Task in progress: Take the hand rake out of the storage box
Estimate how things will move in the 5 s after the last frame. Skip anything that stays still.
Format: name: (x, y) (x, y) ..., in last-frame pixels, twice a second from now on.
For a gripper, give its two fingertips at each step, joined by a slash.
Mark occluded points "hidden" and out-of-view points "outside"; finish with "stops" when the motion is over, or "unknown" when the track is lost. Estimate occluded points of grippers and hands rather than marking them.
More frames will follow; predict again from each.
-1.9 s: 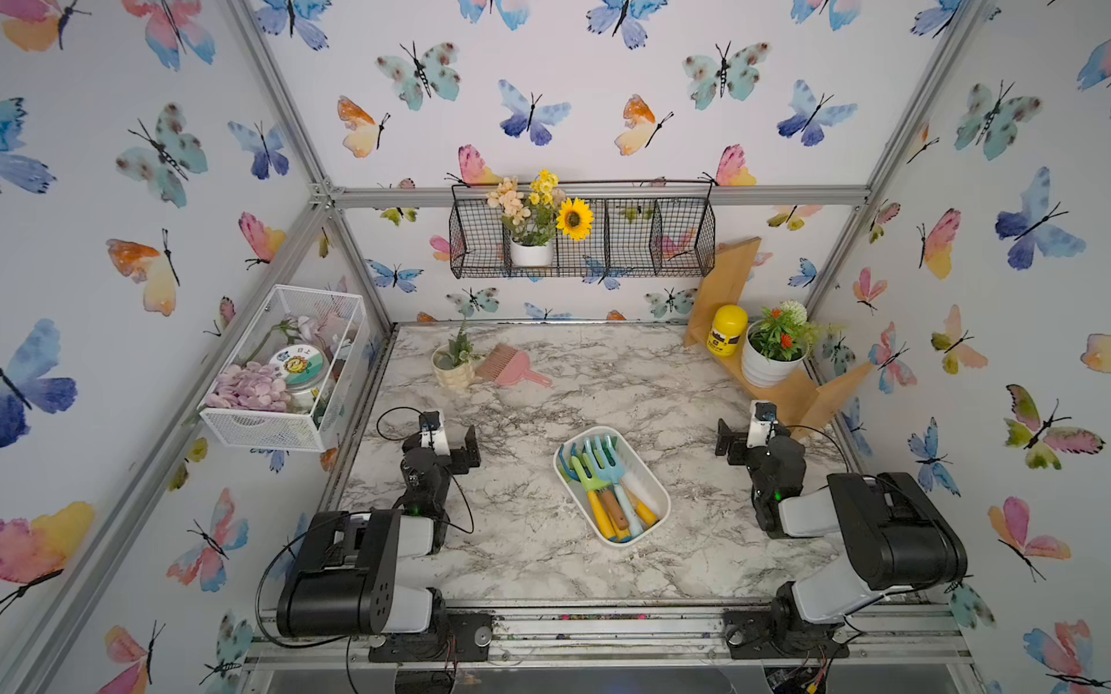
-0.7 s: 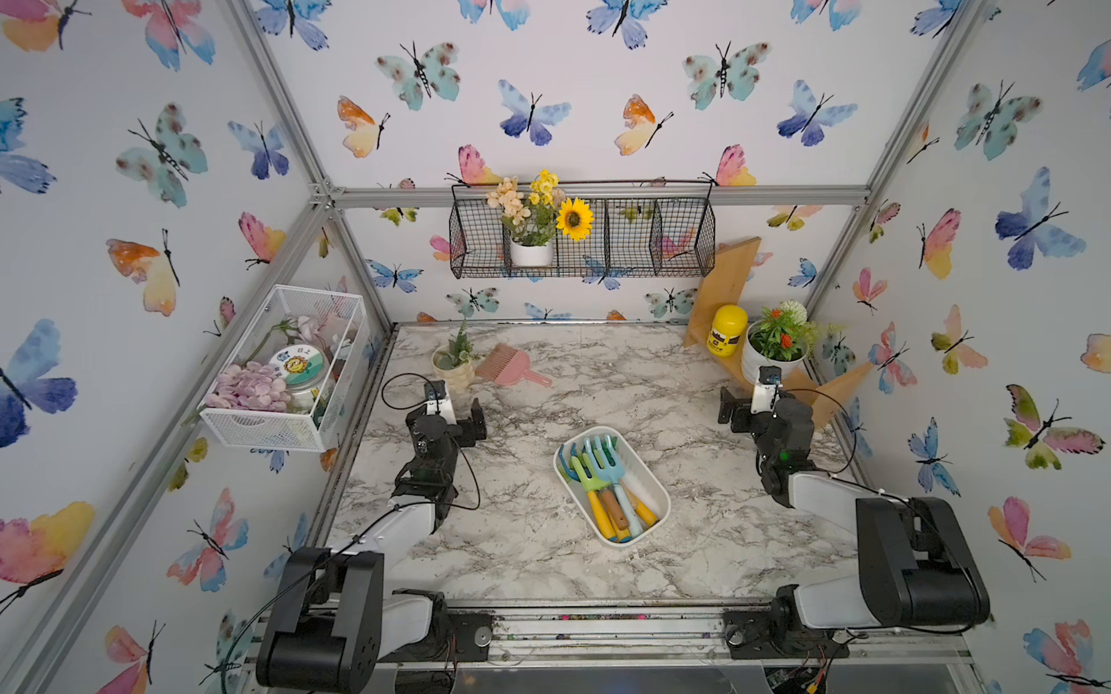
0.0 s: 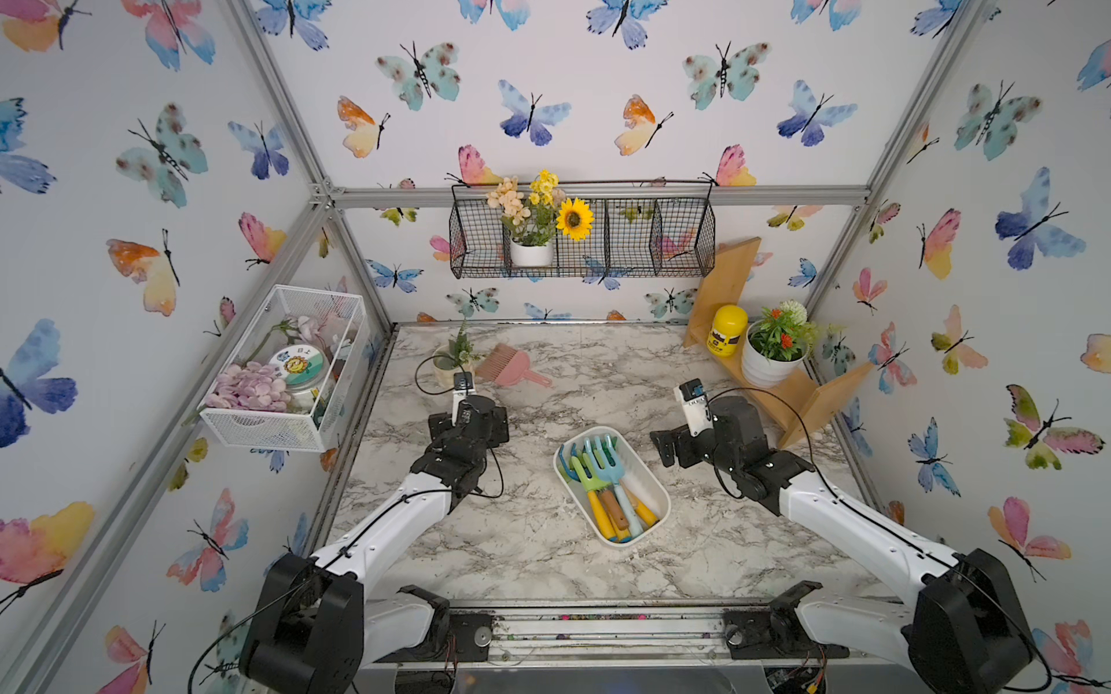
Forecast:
robot's left gripper: (446, 416)/(493, 410) (478, 427)/(525, 425) (478, 441)/(525, 438) (484, 445)/(531, 441) (495, 452)/(541, 447) (501, 456)/(545, 452) (509, 461)/(553, 455) (529, 443)/(563, 439) (552, 442)/(569, 441) (564, 450)/(578, 450) (557, 439)/(588, 438)
robot's right gripper: (653, 432)/(692, 418) (614, 475)/(643, 458) (615, 486)/(633, 477) (613, 493)/(625, 487) (608, 494)/(622, 488) (608, 493)/(622, 487) (592, 493)/(608, 486) (589, 507)/(604, 501) (599, 507)/(608, 503) (604, 502)/(613, 497) (613, 492)/(623, 487)

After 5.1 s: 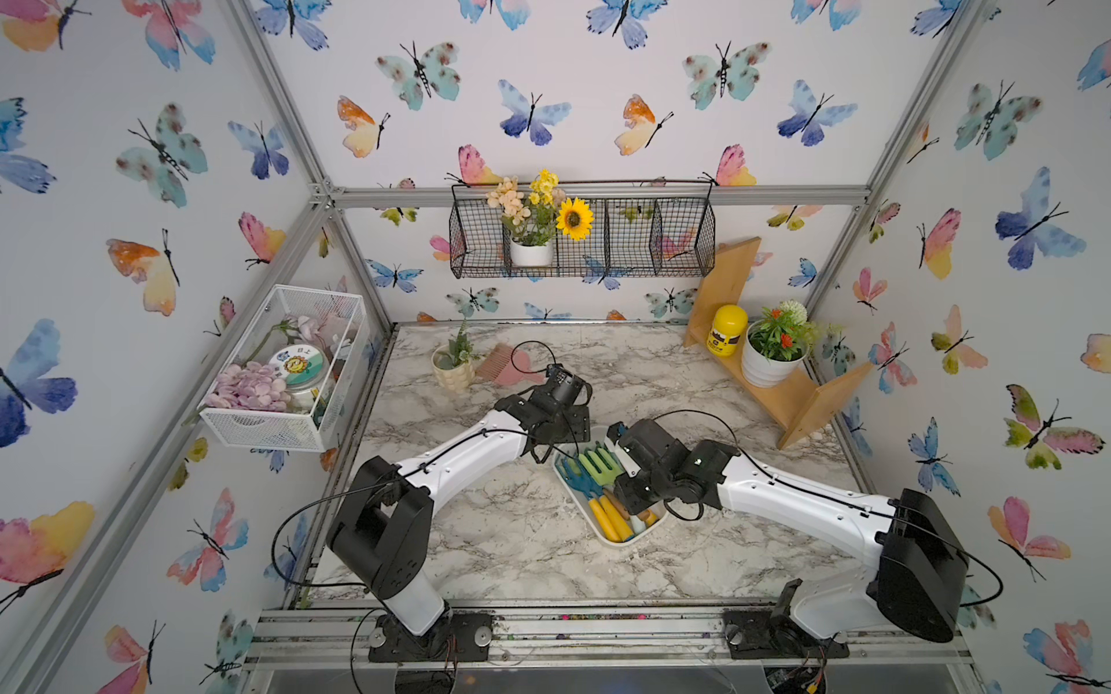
white storage box: (611, 488) (611, 488) (616, 488) (619, 489) (600, 482) (586, 473) stops
light green hand rake with wooden handle: (616, 488) (620, 475) (625, 435) (691, 429) (713, 439) stops
light blue hand fork: (620, 484) (620, 484) (620, 482) (626, 487) (608, 482) (596, 473) stops
blue claw rake with yellow handle: (587, 494) (587, 494) (592, 494) (592, 493) (572, 478) (560, 471) stops
dark green rake with pale wooden handle: hidden hidden (628, 479) (630, 480) (614, 477) (601, 468) stops
green fork with brown wooden handle: (602, 489) (602, 489) (606, 489) (607, 489) (588, 480) (575, 473) stops
blue hand rake with yellow handle: (621, 493) (621, 493) (623, 493) (623, 497) (603, 490) (588, 482) stops
teal cultivator with yellow handle: (599, 496) (599, 496) (602, 496) (601, 498) (581, 487) (570, 478) stops
robot's left gripper: (552, 427)/(585, 426) (521, 468)/(548, 462) (555, 485)/(580, 476) (574, 480)/(583, 477) (559, 462)/(567, 461) (544, 452)/(552, 450) (540, 453)/(553, 450) (536, 436)/(555, 432) (511, 436)/(533, 428) stops
robot's right gripper: (615, 491)/(625, 486) (614, 481)/(624, 476) (620, 443)/(630, 440) (692, 427)/(703, 425) (710, 444)/(720, 443) (705, 445)/(715, 444) (702, 445)/(716, 445) (692, 421)/(712, 421) (599, 467)/(619, 465) (580, 488)/(600, 488) (579, 487)/(591, 488)

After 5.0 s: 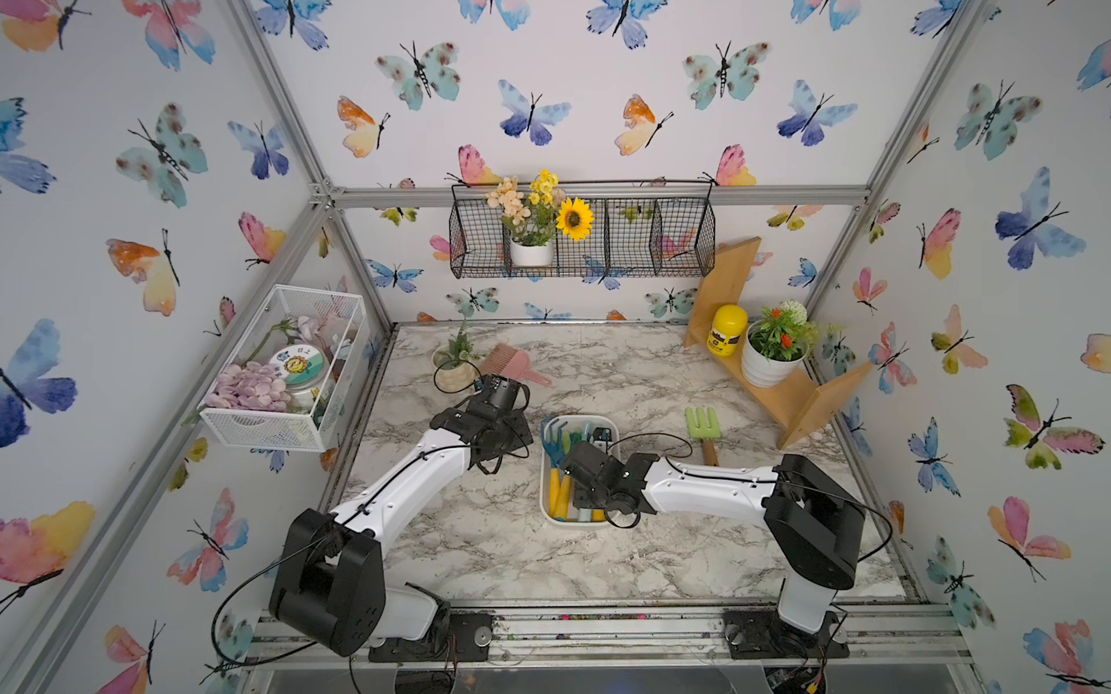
light blue hand fork: (588, 470) (587, 470) (587, 462) (627, 430) (664, 442) (675, 449) stops
robot's right gripper: (579, 487)/(591, 488) (580, 486)/(590, 487) (580, 480)/(590, 481) (622, 446)/(631, 446) (669, 449)/(678, 449) (673, 456)/(682, 456) (673, 454)/(681, 455) (673, 455)/(682, 455) (670, 450)/(686, 450) (615, 433)/(632, 431) (555, 460)/(570, 458)

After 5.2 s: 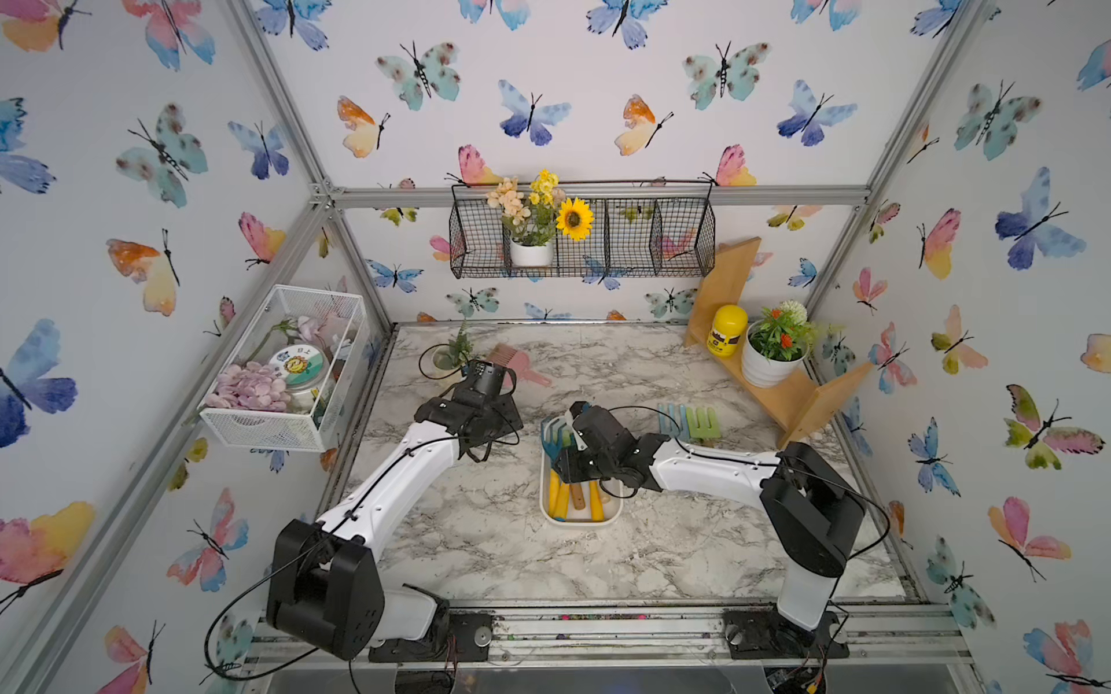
blue claw rake with yellow handle: (555, 468) (552, 469) (550, 470) (552, 463) (587, 438) (634, 423) (634, 439) (638, 444) (642, 447) stops
robot's right gripper: (550, 464)/(565, 462) (541, 471)/(556, 469) (539, 472)/(550, 470) (541, 474)/(548, 473) (571, 428)/(579, 427) (630, 432)/(637, 433) (630, 438)/(638, 439) (637, 449)/(645, 449) stops

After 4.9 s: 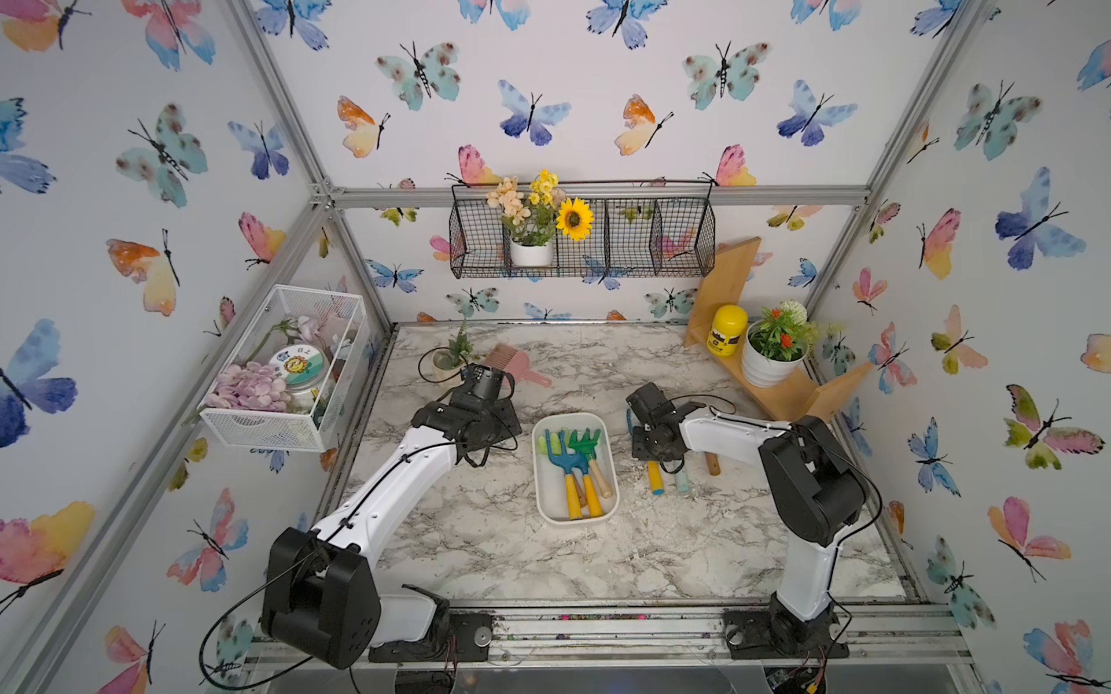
dark green rake with pale wooden handle: (592, 462) (592, 462) (592, 462) (592, 462) (592, 462) (592, 462) (591, 460) (588, 454) (585, 448) (610, 444) (637, 441)
robot's left gripper: (491, 429)/(515, 420) (490, 433)/(514, 424) (490, 434)/(514, 424) (493, 434)/(517, 426) (494, 437)/(518, 428) (493, 438)/(518, 429) (493, 437)/(518, 428) (493, 437)/(518, 428) (501, 439)/(526, 431) (521, 459)/(544, 455) (529, 469)/(541, 467)
robot's right gripper: (642, 445)/(652, 446) (640, 442)/(650, 444) (638, 439)/(654, 441) (620, 431)/(638, 429) (581, 452)/(598, 447) (582, 464)/(598, 458) (582, 465)/(593, 462) (583, 462)/(591, 460) (582, 446)/(590, 444) (624, 427)/(632, 427) (635, 440)/(643, 439)

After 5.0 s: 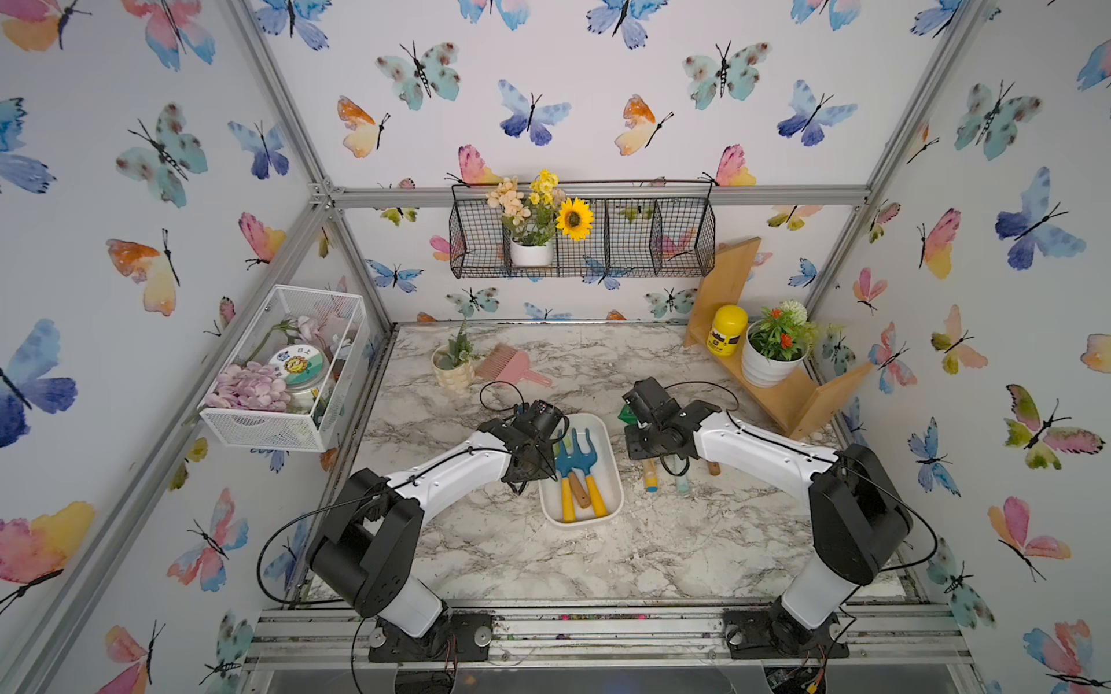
white storage box: (578, 470) (559, 472) (547, 470) (547, 470) (547, 470) (547, 470) (547, 470) (547, 470) (547, 470) (544, 469) (531, 467)
dark green rake with pale wooden handle: (639, 441) (627, 439) (616, 448) stops
green fork with brown wooden handle: (568, 467) (549, 470) (536, 467) (536, 467) (536, 467) (536, 467) (536, 467) (536, 467) (536, 467) (534, 466) (523, 465)
blue hand rake with yellow handle: (588, 472) (569, 474) (557, 472) (557, 472) (557, 472) (557, 472) (557, 472) (557, 472) (557, 472) (555, 471) (543, 468)
teal cultivator with yellow handle: (564, 477) (543, 479) (531, 477) (531, 477) (531, 477) (531, 477) (531, 477) (531, 477) (531, 477) (528, 477) (517, 475)
robot's left gripper: (528, 469)/(540, 467) (511, 468)/(521, 466) (495, 468)/(507, 465) (494, 467)/(507, 464) (494, 467)/(507, 464) (494, 467)/(507, 464) (493, 465)/(508, 461) (518, 448)/(534, 447) (513, 485)/(530, 483) (521, 488)/(535, 486) (505, 485)/(514, 483)
robot's right gripper: (635, 440)/(643, 439) (623, 439)/(630, 438) (613, 445)/(621, 444) (610, 449)/(618, 448) (608, 451)/(619, 451) (606, 449)/(617, 450) (605, 449)/(622, 450) (589, 427)/(607, 426) (592, 431)/(610, 430) (584, 435)/(600, 434) (582, 437)/(599, 436)

